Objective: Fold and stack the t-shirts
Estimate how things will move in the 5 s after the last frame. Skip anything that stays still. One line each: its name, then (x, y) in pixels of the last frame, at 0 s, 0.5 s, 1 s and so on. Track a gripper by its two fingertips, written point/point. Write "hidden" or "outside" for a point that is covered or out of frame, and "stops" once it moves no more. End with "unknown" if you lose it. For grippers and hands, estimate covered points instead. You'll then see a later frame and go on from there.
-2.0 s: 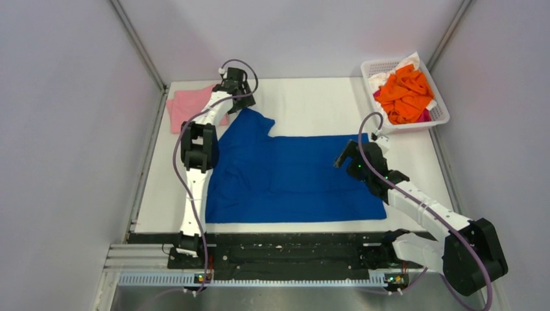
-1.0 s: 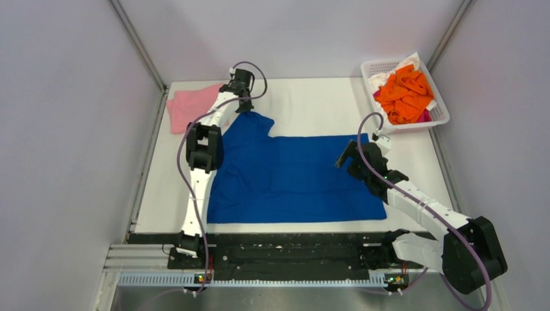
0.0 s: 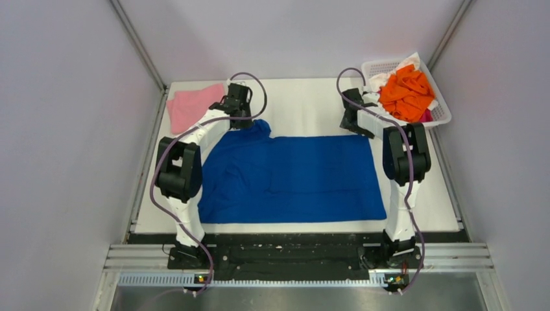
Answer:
blue t-shirt: (288, 177) (288, 178) (288, 178) (289, 180) (291, 185) (291, 190) stops
robot's left gripper: (248, 125)/(248, 125) (249, 127)/(249, 127) (247, 130)/(247, 130) (243, 136)/(243, 136) (233, 154)/(233, 154) (221, 170)/(221, 170) (224, 193)/(224, 193) (235, 212)/(235, 212) (229, 207)/(252, 200) (254, 196)/(277, 193) (280, 209)/(303, 215)
robot's right gripper: (351, 129)/(371, 135) (361, 137)/(367, 139) (364, 138)/(364, 138) (366, 137)/(366, 137) (370, 149)/(370, 149) (373, 159)/(373, 159) (373, 166)/(373, 166) (371, 167)/(374, 168) (367, 164)/(390, 176) (363, 157)/(386, 171) (362, 155)/(385, 169)

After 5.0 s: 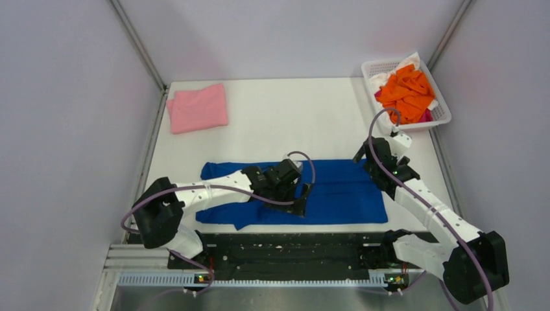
blue t-shirt: (291, 192) (291, 192) (291, 192) (291, 191) (292, 183) (289, 168) (284, 161) stops
robot's left gripper: (281, 209)/(304, 215) (261, 189)/(286, 191) (273, 203)/(296, 207) (240, 187)/(262, 179) (243, 157)/(258, 142) (287, 105)/(299, 92) (287, 95)/(296, 80) (275, 92)/(292, 81) (249, 199)/(270, 193) (250, 227)/(257, 224) (259, 226)/(259, 226)
robot's right gripper: (361, 156)/(384, 169) (351, 155)/(373, 166) (350, 153)/(373, 164) (327, 158)/(348, 165) (303, 171)/(324, 174) (275, 198)/(295, 194) (276, 186)/(297, 180) (304, 178)/(327, 177) (318, 205)/(338, 206) (319, 214)/(329, 214) (318, 217)/(324, 218)

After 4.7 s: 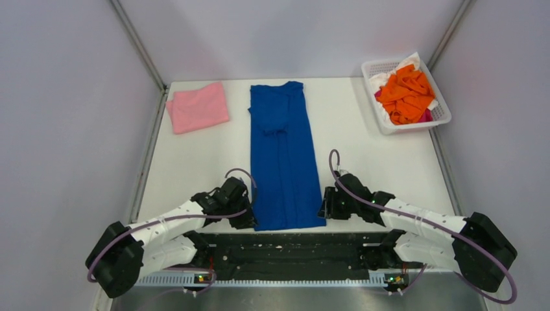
blue t-shirt: (284, 159) (284, 160) (284, 147) (283, 136) (281, 131) (282, 129) (283, 129) (283, 129) (280, 136) (275, 144) (266, 153)
robot's left gripper: (255, 226)/(258, 224) (260, 227)/(260, 227) (272, 196)/(272, 196) (261, 156)/(261, 156) (255, 137)/(255, 137) (248, 136)/(261, 127) (243, 161)/(260, 150) (253, 171)/(260, 166) (258, 167)/(258, 167) (251, 186)/(251, 186) (233, 176)/(233, 176)
robot's right gripper: (318, 214)/(326, 215) (321, 220)/(322, 220) (314, 190)/(314, 190) (311, 150)/(311, 150) (310, 139)/(310, 139) (307, 129)/(316, 133) (310, 143)/(328, 149) (307, 163)/(320, 167) (312, 166)/(314, 166) (315, 176)/(315, 176) (301, 154)/(301, 154)

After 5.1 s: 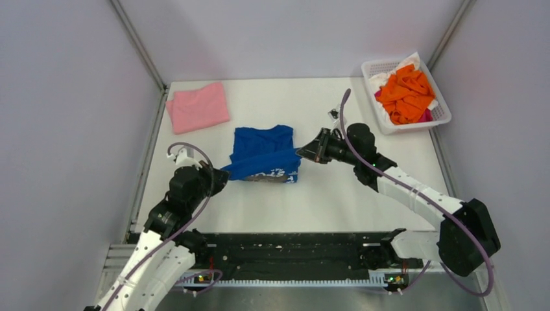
blue t-shirt: (264, 155) (263, 155) (259, 149) (264, 142) (266, 141) (266, 141) (276, 152) (288, 164) (294, 166) (300, 164) (297, 155)
robot's left gripper: (229, 173)/(229, 173) (228, 152)/(228, 152) (226, 131)/(226, 131) (237, 120)/(238, 119) (234, 117)/(249, 105) (253, 108)/(268, 98) (247, 124)/(262, 113) (235, 145)/(253, 132) (253, 172)/(272, 163) (271, 162)/(284, 157) (272, 147)/(272, 147)
robot's right gripper: (297, 151)/(297, 151) (299, 139)/(299, 139) (293, 123)/(293, 123) (298, 120)/(298, 120) (301, 116)/(312, 125) (279, 124)/(294, 129) (277, 130)/(292, 132) (295, 141)/(313, 139) (338, 133)/(361, 139) (346, 133)/(370, 141) (353, 134)/(376, 143)

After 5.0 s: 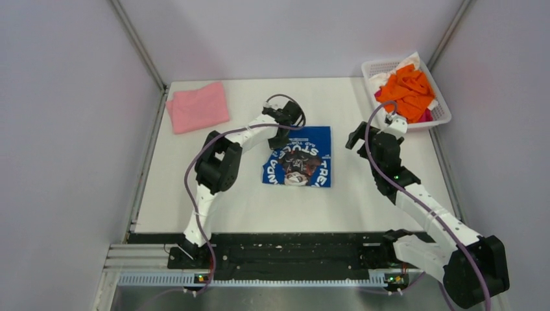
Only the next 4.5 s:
blue t-shirt: (299, 157) (264, 129) (235, 105) (217, 93) (211, 90) (203, 94) (197, 102) stops
robot's left gripper: (275, 148)/(275, 148) (242, 118)/(242, 118) (216, 92)/(216, 92) (208, 77)/(208, 77) (198, 71)/(199, 71) (186, 77)/(186, 77) (170, 94)/(173, 93) (159, 100)/(179, 94) (195, 113)/(218, 102) (226, 167)/(248, 159)
robot's right gripper: (352, 134)/(375, 143) (354, 134)/(377, 143) (353, 137)/(376, 146) (353, 139)/(376, 147) (352, 139)/(376, 147) (352, 139)/(376, 147) (352, 141)/(376, 148) (352, 140)/(376, 148) (352, 140)/(375, 151) (352, 165)/(372, 178)

